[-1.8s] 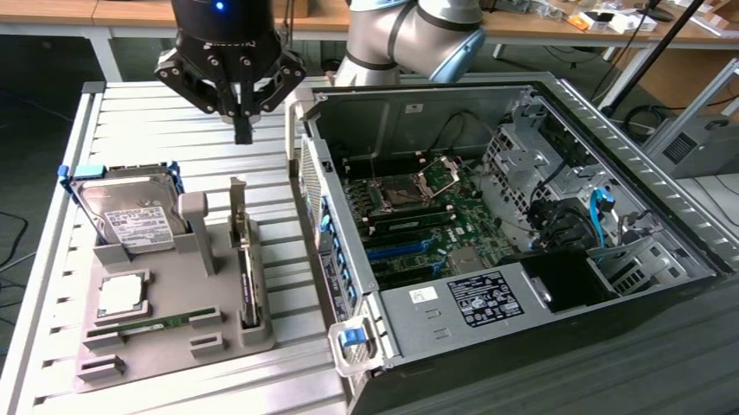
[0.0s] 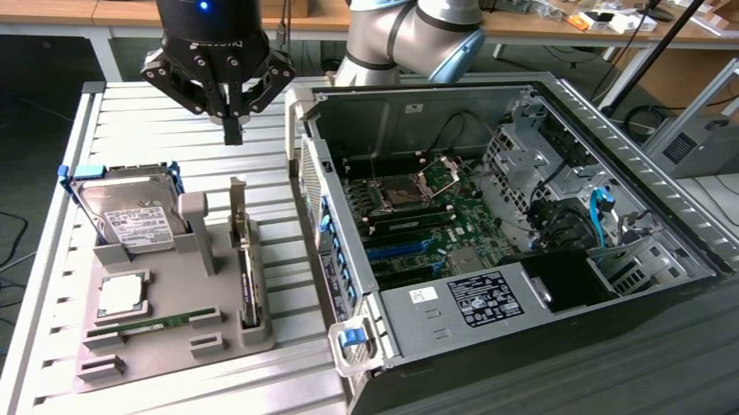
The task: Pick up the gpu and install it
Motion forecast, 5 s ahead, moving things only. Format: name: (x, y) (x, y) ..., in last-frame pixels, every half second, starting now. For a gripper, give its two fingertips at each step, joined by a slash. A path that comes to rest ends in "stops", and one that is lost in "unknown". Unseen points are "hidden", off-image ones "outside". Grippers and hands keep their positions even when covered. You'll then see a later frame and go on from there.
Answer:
gripper: (234, 138)/(234, 138) (234, 138)/(233, 138) (249, 137)/(217, 138) (253, 136)/(214, 138) (253, 140)/(214, 142) (254, 146)/(215, 148) (255, 152)/(215, 154) (256, 159)/(216, 161) (257, 164)/(216, 167) (258, 171)/(217, 173) (259, 177)/(218, 180)

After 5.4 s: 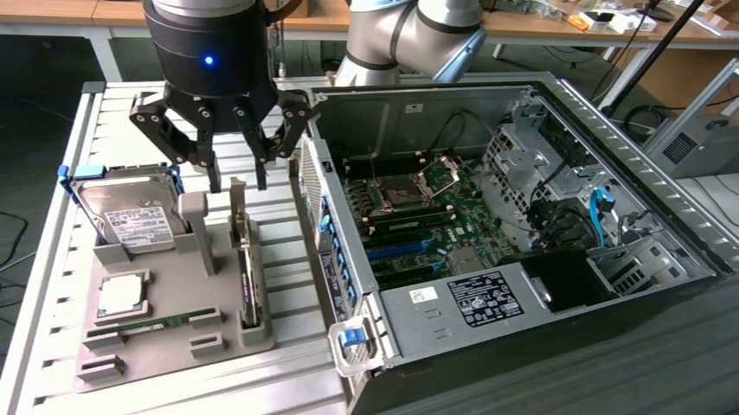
gripper: (259, 182)/(219, 185) (260, 186)/(219, 189) (260, 188)/(220, 191) (260, 190)/(220, 193) (260, 192)/(220, 195) (261, 194)/(221, 197) (261, 198)/(222, 202) (261, 202)/(223, 205) (262, 204)/(223, 207) stops

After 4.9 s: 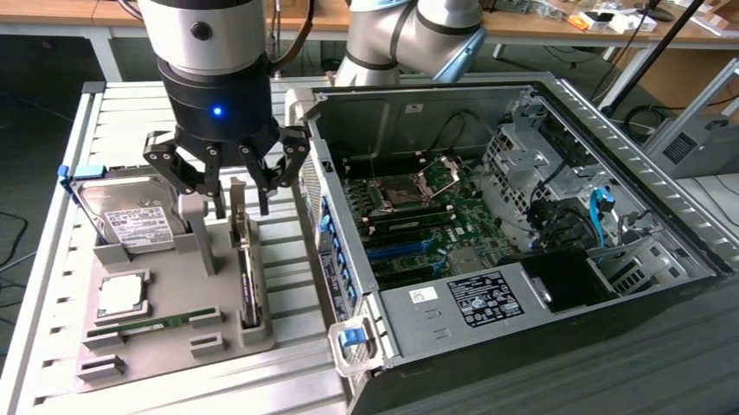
gripper: (262, 208)/(224, 211) (262, 211)/(225, 214) (263, 213)/(225, 216) (263, 214)/(225, 218) (263, 216)/(226, 219) (263, 218)/(226, 221) (263, 219)/(226, 223) (263, 221)/(227, 224) stops

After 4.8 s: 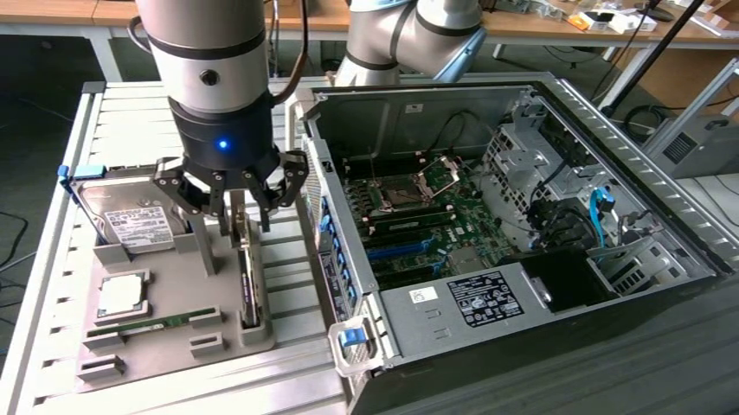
gripper: (264, 225)/(228, 228) (264, 227)/(228, 230) (264, 230)/(229, 234) (265, 234)/(230, 238) (265, 236)/(230, 239) (265, 236)/(230, 240) stops

